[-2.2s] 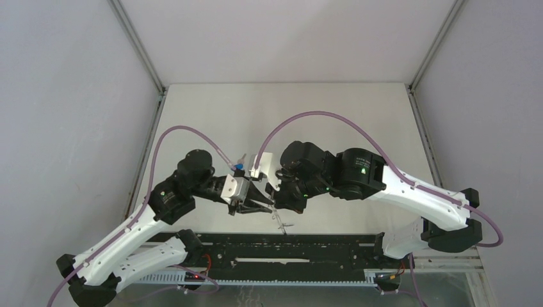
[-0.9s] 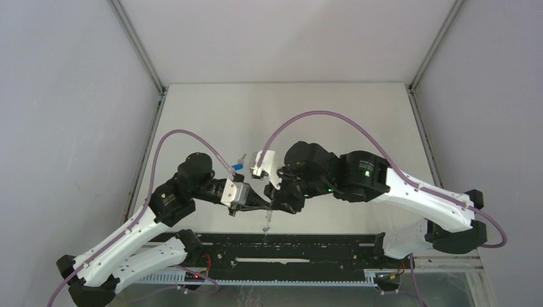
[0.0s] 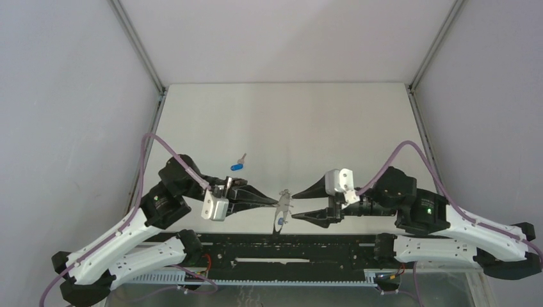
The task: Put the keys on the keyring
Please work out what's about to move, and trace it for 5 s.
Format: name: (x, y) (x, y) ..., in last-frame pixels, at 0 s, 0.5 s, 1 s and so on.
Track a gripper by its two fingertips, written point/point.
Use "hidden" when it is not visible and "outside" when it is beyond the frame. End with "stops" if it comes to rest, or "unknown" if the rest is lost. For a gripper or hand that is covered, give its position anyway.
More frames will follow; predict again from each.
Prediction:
metal keyring plate: (282, 211) (280, 216) (273, 217) (266, 220) stops
key with blue tag: (239, 164) (239, 164) (239, 164) (239, 164) (239, 164) (239, 164) (239, 164) (253, 176) (275, 194) stops
key with blue tag: (281, 222) (269, 243) (271, 247) (268, 239) (260, 240) (262, 236) (264, 240) (265, 238) (266, 241) stops
robot's left gripper: (277, 205)/(277, 205) (281, 204)/(281, 204) (272, 206)/(272, 206) (262, 212)/(262, 212) stops
robot's right gripper: (292, 215)/(292, 198) (290, 212)/(290, 197) (291, 165)/(301, 147) (261, 160)/(270, 150) (237, 162)/(246, 154) (237, 167)/(244, 162) (239, 164)/(243, 160) (245, 165)/(245, 165) (281, 197)/(281, 197) (287, 209)/(291, 205) (269, 198)/(277, 192)

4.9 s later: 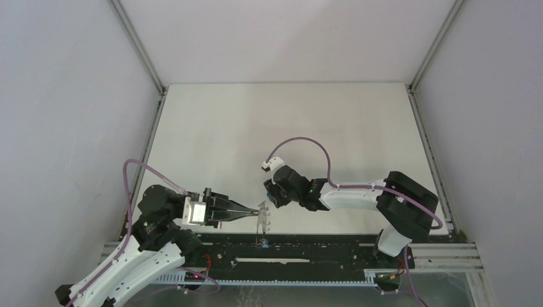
key with blue tag: (273, 197) (273, 196) (274, 196) (275, 197) (275, 198) (275, 198) (275, 198) (274, 195) (280, 191) (295, 190) (296, 199)
robot's left gripper: (259, 212)/(259, 212) (259, 211)/(259, 211) (259, 211)/(259, 211) (259, 211)/(259, 211) (259, 210)/(259, 210) (259, 210)/(259, 210) (259, 211)/(259, 211) (259, 211)/(259, 211) (259, 210)/(259, 210) (263, 207)/(263, 207) (272, 207)/(272, 207)
robot's right gripper: (271, 198)/(278, 192) (271, 198)/(277, 193) (273, 197)/(277, 195) (277, 192)/(277, 192) (276, 196)/(282, 192) (275, 197)/(281, 193) (277, 197)/(281, 194) (278, 194)/(278, 194) (283, 190)/(283, 190) (298, 188)/(298, 188) (296, 196)/(296, 196)

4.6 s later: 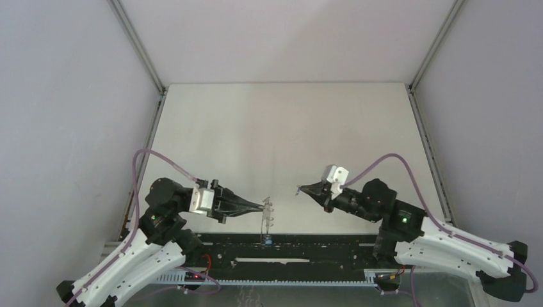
metal keyring plate: (266, 218) (275, 217) (282, 212) (285, 213) (286, 210) (288, 204) (291, 197) stops
key with blue tag: (299, 190) (296, 200) (294, 205) (293, 204) (294, 197) (296, 187) (299, 178) (297, 179) stops
key with blue tag: (268, 240) (271, 240) (276, 238) (279, 240) (281, 237) (284, 229) (287, 222) (284, 226) (286, 218) stops
robot's left gripper: (264, 207)/(264, 207) (273, 207)/(273, 207) (280, 200)/(280, 200) (281, 205)/(281, 205) (284, 203)/(284, 203) (284, 203)/(284, 203) (288, 184)/(288, 184) stops
robot's right gripper: (300, 188)/(300, 188) (296, 197)/(296, 197) (293, 203)/(293, 203) (294, 201)/(294, 201) (294, 205)/(294, 205) (292, 204)/(292, 204) (298, 182)/(298, 182) (298, 178)/(298, 178) stops

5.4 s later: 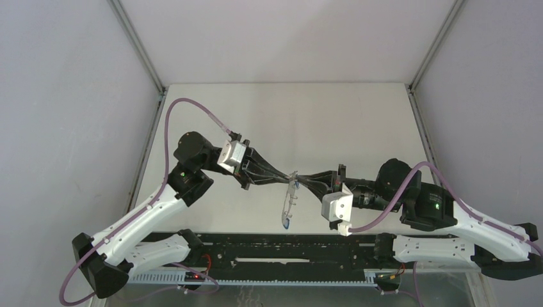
metal keyring plate: (290, 199) (290, 199) (290, 200) (291, 202) (291, 202) (291, 201) (291, 195) (292, 185) (291, 174) stops
key with blue tag: (296, 181) (296, 180) (295, 179) (294, 178) (294, 175) (293, 170) (290, 165) (286, 158) (283, 145) (283, 144) (285, 151)
key with blue tag: (287, 221) (287, 220) (288, 219) (287, 223) (287, 223) (288, 219) (290, 211) (292, 201) (293, 195) (292, 197) (291, 201)
robot's left gripper: (290, 180)/(290, 180) (290, 181)/(290, 181) (290, 181)/(290, 181) (290, 182)/(290, 182) (291, 185)/(291, 185) (291, 184)/(291, 184) (290, 183)/(290, 183) (289, 170)/(289, 170) (288, 153)/(288, 153) (287, 154)/(287, 154) (287, 158)/(287, 158)
robot's right gripper: (297, 178)/(297, 178) (296, 178)/(296, 178) (295, 178)/(295, 178) (293, 178)/(293, 178) (288, 178)/(288, 178) (284, 175)/(284, 175) (278, 174)/(278, 173) (279, 162)/(278, 153) (276, 145)/(275, 136) (275, 148)/(274, 139) (275, 151)/(274, 141)

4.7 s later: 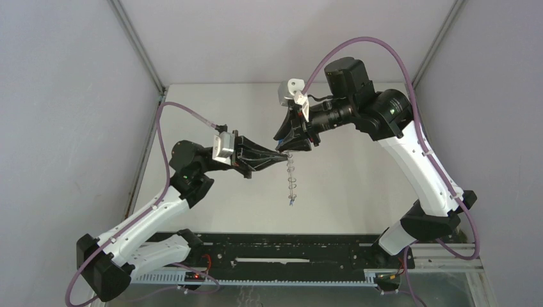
metal keyring plate: (291, 176) (290, 178) (287, 191) (287, 193) (287, 191) (289, 188) (289, 187) (288, 189) (287, 193) (285, 196) (283, 198)
key with blue tag: (283, 146) (286, 153) (287, 165) (288, 167) (288, 165) (287, 162) (287, 160) (287, 163) (288, 167) (286, 168) (274, 167)
key with blue tag: (292, 199) (291, 202) (288, 214) (286, 215) (288, 213) (291, 207) (292, 205) (291, 210) (289, 214) (287, 224) (285, 218)
robot's left gripper: (287, 156)/(287, 156) (286, 161)/(286, 161) (284, 172)/(284, 172) (283, 174)/(283, 174) (283, 169)/(283, 169) (282, 167)/(282, 167) (282, 166)/(282, 166) (282, 167)/(282, 167) (280, 172)/(280, 172) (278, 174)/(278, 174) (276, 177)/(276, 177)
robot's right gripper: (275, 150)/(274, 140) (275, 154)/(274, 143) (274, 165)/(273, 153) (274, 167)/(272, 155) (274, 162)/(272, 151) (271, 161)/(270, 140) (272, 159)/(272, 140) (273, 160)/(274, 141) (276, 164)/(274, 147) (274, 167)/(272, 151) (266, 169)/(271, 146)

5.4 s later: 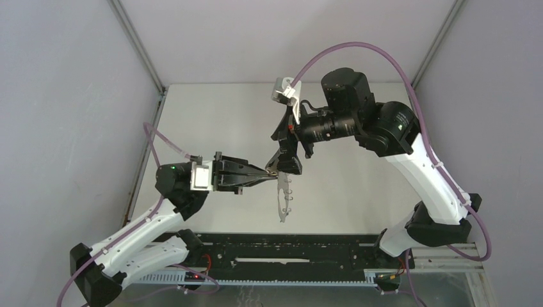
metal keyring plate: (283, 196) (283, 204) (281, 209) (279, 213) (280, 209) (281, 205) (283, 201) (283, 197) (278, 196) (273, 199) (277, 193)
key with blue tag: (272, 169) (275, 178) (276, 184) (277, 191) (274, 184) (272, 179) (271, 176) (269, 173) (265, 172) (262, 172) (266, 167)
key with blue tag: (285, 215) (284, 229) (282, 237) (281, 237) (282, 232) (285, 226) (288, 220) (289, 217) (284, 217) (270, 232) (281, 228)
robot's left gripper: (277, 176)/(277, 176) (278, 188)/(278, 188) (276, 193)/(276, 193) (274, 198)/(274, 198) (274, 195)/(274, 195) (273, 186)/(273, 186) (275, 185)/(275, 185) (275, 181)/(275, 181) (274, 178)/(274, 178) (269, 181)/(269, 181) (270, 173)/(270, 173)
robot's right gripper: (263, 168)/(269, 140) (265, 179)/(265, 156) (267, 185)/(263, 166) (266, 190)/(261, 176) (262, 187)/(258, 176) (261, 176)/(258, 167) (263, 176)/(260, 174) (262, 173)/(261, 173) (260, 170)/(258, 170) (252, 144)/(256, 143) (284, 112)/(294, 102)

